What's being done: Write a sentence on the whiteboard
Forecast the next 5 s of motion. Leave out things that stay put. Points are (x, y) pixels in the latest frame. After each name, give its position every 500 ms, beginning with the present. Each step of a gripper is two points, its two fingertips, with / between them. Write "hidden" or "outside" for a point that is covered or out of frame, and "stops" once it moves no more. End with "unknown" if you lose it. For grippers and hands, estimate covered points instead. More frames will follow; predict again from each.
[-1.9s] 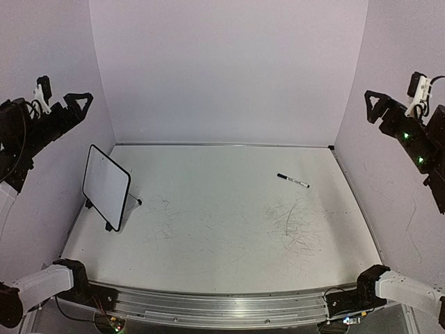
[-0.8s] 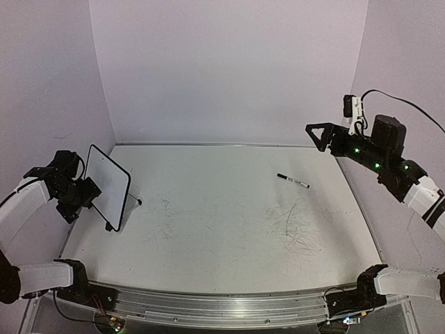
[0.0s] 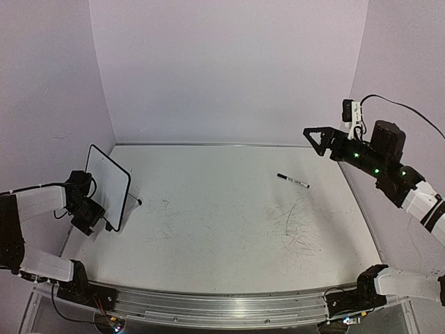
black-framed whiteboard on stand: (106, 188) (106, 188) (116, 186) (123, 180) (123, 181) (123, 182) (123, 182) (123, 182) (124, 180) (151, 180) (188, 181)
left gripper: (97, 210)/(105, 213) (102, 219)/(109, 224) (124, 220)/(131, 223) (152, 211)/(160, 214) (140, 178)/(147, 180) (125, 159)/(132, 163) (129, 199)/(141, 201) (139, 213)/(151, 215) (146, 213)/(154, 214) (175, 214)/(182, 215) (212, 216)/(219, 217)
right gripper: (303, 133)/(305, 129) (302, 134)/(304, 131) (298, 137)/(299, 134) (261, 167)/(260, 169) (195, 195)/(192, 198) (144, 223)/(140, 226) (171, 209)/(168, 212) (205, 189)/(203, 191) (235, 176)/(233, 178) (261, 171)/(259, 173) (290, 167)/(287, 170)

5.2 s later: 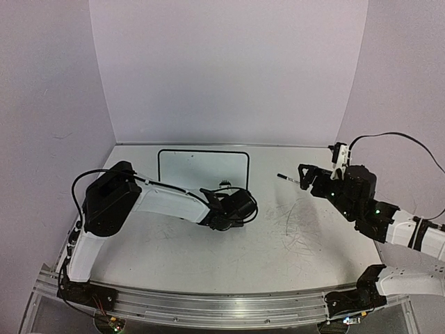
black-framed whiteboard on stand: (203, 181) (204, 180) (205, 179) (206, 179) (211, 183) (231, 185) (235, 186) stops
left gripper: (227, 217)/(234, 218) (204, 201)/(211, 203) (179, 184)/(186, 186) (161, 173)/(168, 175) (153, 173)/(161, 175) (158, 174)/(165, 176) (177, 186)/(184, 188) (189, 189)/(195, 193) (191, 191)/(197, 194) (182, 184)/(187, 186) (172, 176)/(177, 179)
right gripper: (301, 166)/(298, 168) (275, 182)/(271, 184) (247, 199)/(242, 200) (230, 211)/(225, 212) (239, 214)/(234, 215) (270, 205)/(265, 206) (288, 180)/(283, 182) (292, 177)/(288, 179) (292, 176)/(288, 178) (295, 176)/(291, 179) (298, 177)/(293, 180)

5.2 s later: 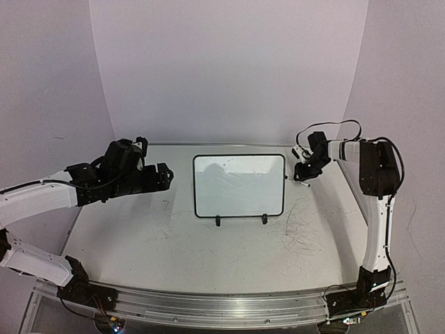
white marker pen: (293, 180) (296, 180) (307, 172) (285, 159) (266, 174) (251, 191) (249, 189) (248, 187) (248, 180) (253, 154) (254, 147)
dark marker cap: (282, 176) (288, 173) (301, 162) (277, 143) (254, 159) (236, 178) (235, 177) (234, 175) (233, 168) (234, 142) (234, 136)
left gripper: (169, 174)/(173, 176) (173, 167)/(177, 169) (185, 140)/(188, 142) (208, 142)/(211, 144) (227, 154)/(225, 160) (243, 165)/(235, 175) (241, 168)/(236, 176) (239, 171)/(236, 177) (237, 167)/(237, 171) (238, 141)/(238, 145) (238, 135)/(238, 139)
right gripper: (299, 177)/(294, 180) (298, 179)/(295, 182) (308, 172)/(305, 174) (286, 160)/(284, 162) (267, 175)/(266, 177) (252, 190)/(250, 193) (249, 188)/(247, 191) (246, 186)/(244, 189) (246, 177)/(244, 180) (253, 145)/(251, 149) (252, 140)/(250, 144)

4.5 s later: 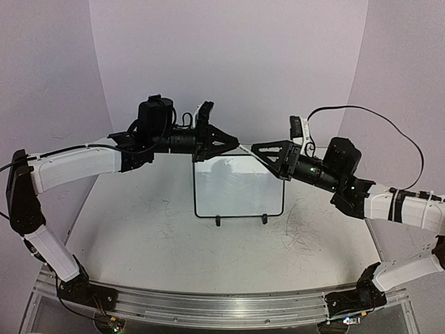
white marker pen: (253, 154) (254, 147) (256, 140) (256, 139) (263, 144) (277, 152) (287, 151) (288, 149) (293, 149) (304, 151) (308, 156)
dark marker cap: (234, 143) (234, 137) (234, 131) (235, 130) (217, 131) (181, 145) (155, 195) (154, 210) stops
left gripper: (238, 141)/(238, 145) (238, 135)/(238, 139) (238, 129)/(238, 133) (238, 128)/(239, 132) (221, 129)/(221, 132) (184, 143)/(184, 147) (156, 193)/(158, 196) (153, 210)/(157, 211) (152, 206)/(159, 207) (157, 188)/(165, 189) (166, 167)/(169, 169)
right gripper: (253, 145)/(251, 150) (252, 141)/(250, 145) (250, 136)/(248, 140) (250, 134)/(248, 138) (260, 139)/(257, 143) (278, 149)/(276, 152) (286, 148)/(284, 151) (287, 146)/(285, 149) (293, 146)/(290, 149) (304, 148)/(302, 152) (308, 152)/(306, 156)

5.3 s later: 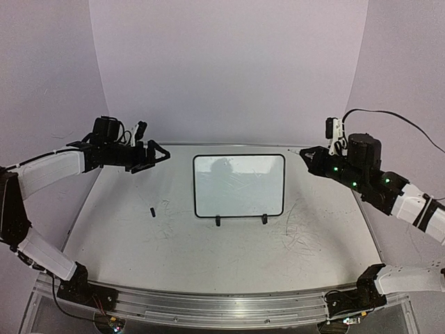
white marker pen: (302, 154) (292, 155) (258, 160) (251, 156) (242, 162) (230, 169) (219, 175) (215, 172) (214, 172) (212, 171) (211, 173)
left gripper: (168, 154)/(170, 157) (183, 155)/(184, 159) (189, 160)/(189, 163) (195, 167)/(195, 171) (197, 173)/(197, 177) (199, 178)/(199, 182) (199, 181)/(199, 185) stops
right gripper: (301, 150)/(300, 154) (291, 151)/(289, 154) (257, 157)/(255, 161) (250, 153)/(248, 157) (240, 159)/(239, 163) (228, 167)/(227, 170) (217, 172)/(216, 176) (212, 170)/(211, 173) (211, 170)/(211, 173) (209, 169)/(209, 172) (208, 171)/(207, 175)

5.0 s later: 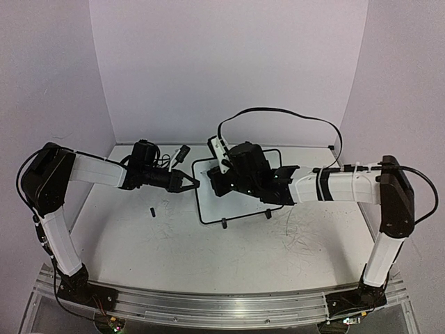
white marker pen: (211, 173) (211, 173) (211, 174) (211, 177) (211, 181) (212, 185) (217, 180) (214, 178) stops
right gripper: (208, 171)/(207, 175) (208, 171)/(207, 175) (208, 171)/(207, 175) (208, 175)/(207, 178) (209, 178)/(208, 182) (210, 183)/(209, 187) (215, 178)/(214, 181) (211, 176)/(210, 180) stops

